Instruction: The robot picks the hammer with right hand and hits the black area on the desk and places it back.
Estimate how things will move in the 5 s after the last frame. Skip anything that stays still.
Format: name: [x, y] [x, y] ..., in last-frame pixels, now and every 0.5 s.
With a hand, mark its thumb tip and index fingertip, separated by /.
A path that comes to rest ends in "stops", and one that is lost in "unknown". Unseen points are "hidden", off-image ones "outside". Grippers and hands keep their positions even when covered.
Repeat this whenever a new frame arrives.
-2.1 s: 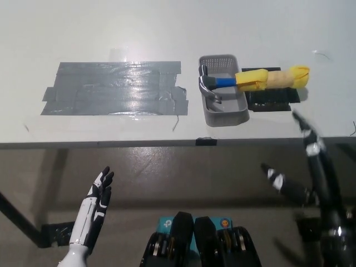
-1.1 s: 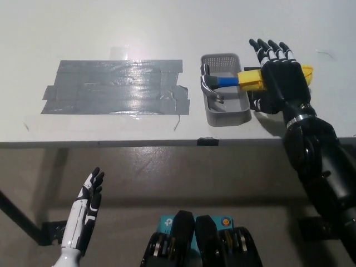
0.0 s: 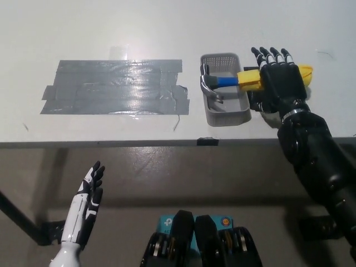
claw hammer with yellow-wrapped handle: [255, 81] [256, 81] [259, 80] [264, 79] [269, 79] [281, 86] [287, 76] [301, 42] [336, 4] [345, 17] [322, 49]
left robot hand: [100, 188]/[98, 162] [103, 186]/[100, 161] [106, 183]/[101, 160] [107, 181]/[102, 157] [107, 181]/[103, 156] [107, 183]/[103, 158] [106, 184]/[104, 158] [107, 182]/[105, 156] [109, 178]/[106, 150] [108, 175]/[105, 146] [109, 175]/[105, 146]
right robot hand: [255, 100]/[253, 48] [262, 99]/[258, 57] [269, 97]/[262, 61] [273, 95]/[263, 52] [276, 95]/[269, 54] [291, 102]/[291, 77] [291, 95]/[294, 76] [303, 65]/[295, 62] [348, 21]/[342, 41] [355, 38]/[355, 49] [337, 66]/[334, 77]

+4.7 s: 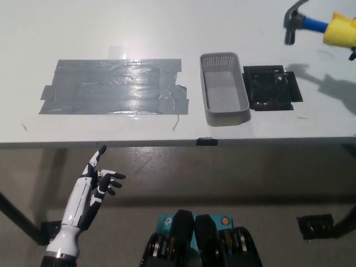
claw hammer with yellow-wrapped handle: [335, 31] [313, 61] [309, 61] [318, 3] [314, 69] [312, 94] [315, 80] [307, 80] [300, 89] [306, 87] [311, 83]
left robot hand: [108, 175]/[105, 146] [109, 175]/[105, 146] [110, 175]/[106, 145] [110, 176]/[106, 146] [109, 176]/[105, 147] [109, 177]/[106, 147] [110, 177]/[107, 148] [108, 179]/[112, 154] [107, 181]/[113, 158] [106, 183]/[106, 154] [106, 183]/[103, 152]
right robot hand: [354, 48]/[350, 59] [326, 78]/[323, 89] [319, 78]/[319, 91] [325, 18]/[318, 31] [325, 86]/[326, 94] [324, 109]/[325, 115] [321, 97]/[317, 105] [303, 96]/[302, 82] [291, 101]/[299, 63] [300, 99]/[323, 56] [343, 88]/[345, 53]

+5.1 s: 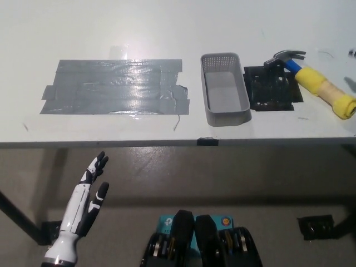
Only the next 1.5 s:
left robot hand: [106, 183]/[103, 152] [108, 178]/[105, 149] [111, 158]/[108, 129] [107, 146]/[105, 115]
right robot hand: [353, 85]/[349, 52] [311, 71]/[342, 5] [271, 133]/[305, 69] [263, 166]/[299, 105]

